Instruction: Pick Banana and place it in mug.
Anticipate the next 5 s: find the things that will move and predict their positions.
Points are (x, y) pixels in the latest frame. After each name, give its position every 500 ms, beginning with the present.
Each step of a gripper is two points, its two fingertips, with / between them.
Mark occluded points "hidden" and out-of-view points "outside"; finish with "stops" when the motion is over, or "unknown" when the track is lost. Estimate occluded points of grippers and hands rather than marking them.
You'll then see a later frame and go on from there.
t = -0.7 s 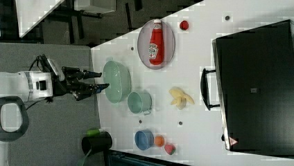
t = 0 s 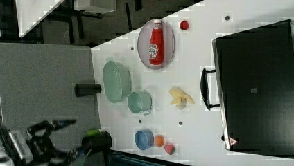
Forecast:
yellow peeled toy banana: (181, 98) (181, 98) (181, 98) (180, 96) (179, 94) (168, 92) (143, 94) (103, 98) (112, 102) (124, 105) (134, 105)
black two-finger robot gripper: (76, 121)/(91, 147) (115, 112)/(125, 127) (154, 102)/(158, 107) (173, 98)/(176, 99) (179, 97)/(181, 98) (171, 97)/(174, 97) (147, 100)/(150, 100) (108, 107)/(112, 106) (115, 109)/(120, 109) (125, 110)/(129, 112) (128, 110)/(134, 114)

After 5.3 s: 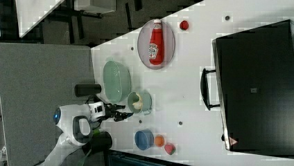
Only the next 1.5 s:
black two-finger robot gripper: (125, 107)/(133, 114) (108, 96)/(116, 106) (94, 87)/(103, 103) (88, 88)/(102, 111)

